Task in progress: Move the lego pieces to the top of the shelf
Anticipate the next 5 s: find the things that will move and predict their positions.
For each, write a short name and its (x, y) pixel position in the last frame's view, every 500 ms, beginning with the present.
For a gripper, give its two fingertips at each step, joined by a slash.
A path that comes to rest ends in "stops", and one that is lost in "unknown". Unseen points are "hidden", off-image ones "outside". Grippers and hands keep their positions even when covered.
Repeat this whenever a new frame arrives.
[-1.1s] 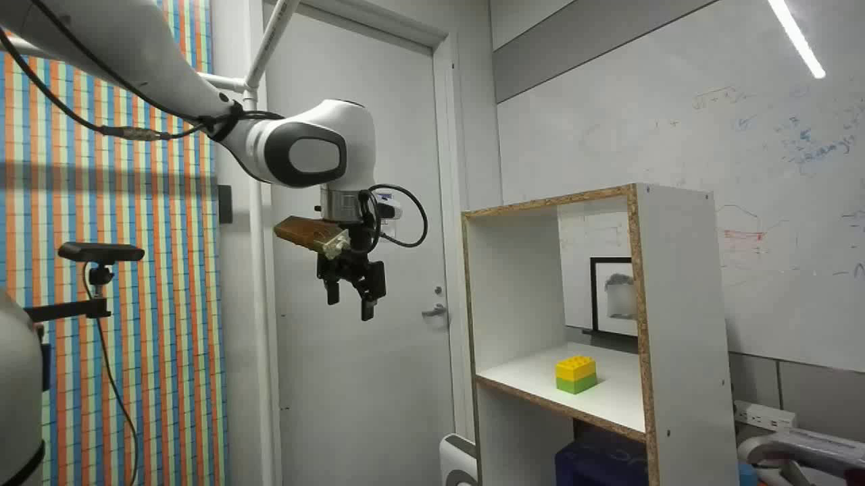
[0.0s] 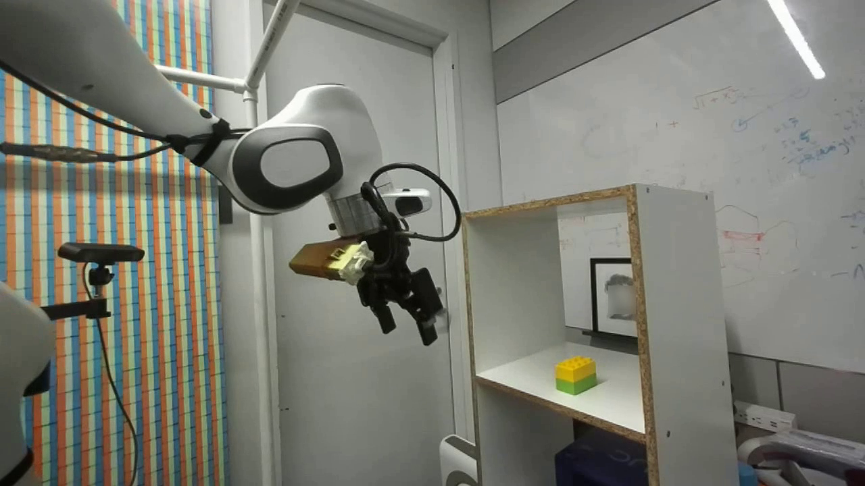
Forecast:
yellow and green lego stack: (576, 375) (576, 375) (576, 375) (576, 375) (547, 364) (472, 329) (438, 260) (470, 161) (509, 171) (547, 181) (570, 186)
gripper: (429, 340)/(391, 331) (522, 346)/(477, 335) (575, 359)/(531, 345) (590, 370)/(554, 354) (581, 375)/(565, 367) (465, 344)/(452, 336) (434, 255)/(421, 254) (487, 156)/(474, 159) (577, 166)/(563, 168) (572, 188)/(551, 190) (476, 185)/(456, 184)

